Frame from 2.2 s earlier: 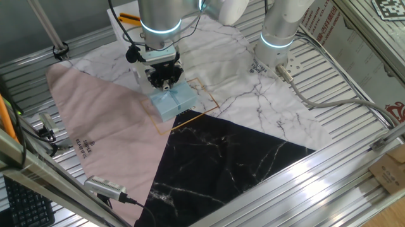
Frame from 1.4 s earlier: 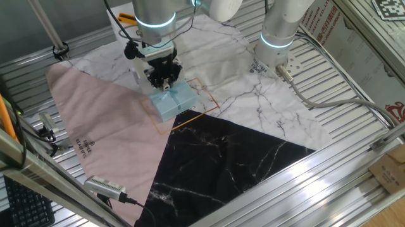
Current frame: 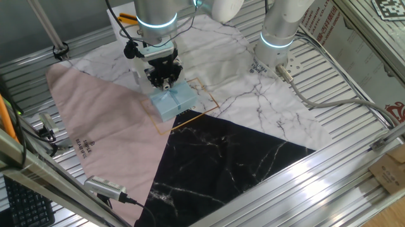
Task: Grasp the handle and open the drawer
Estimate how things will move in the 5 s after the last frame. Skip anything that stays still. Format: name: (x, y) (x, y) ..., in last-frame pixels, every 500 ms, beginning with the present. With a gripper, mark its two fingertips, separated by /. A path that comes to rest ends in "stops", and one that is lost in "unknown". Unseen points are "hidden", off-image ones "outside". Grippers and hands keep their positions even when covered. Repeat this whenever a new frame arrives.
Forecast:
white plastic drawer: (156, 62) (157, 63) (158, 65) (159, 67) (160, 68) (160, 70) stops
gripper: (169, 87)/(163, 89) (169, 88)/(163, 90) (171, 90)/(165, 92) (172, 92)/(165, 94) (172, 93)/(166, 96) (173, 96)/(167, 98) stops

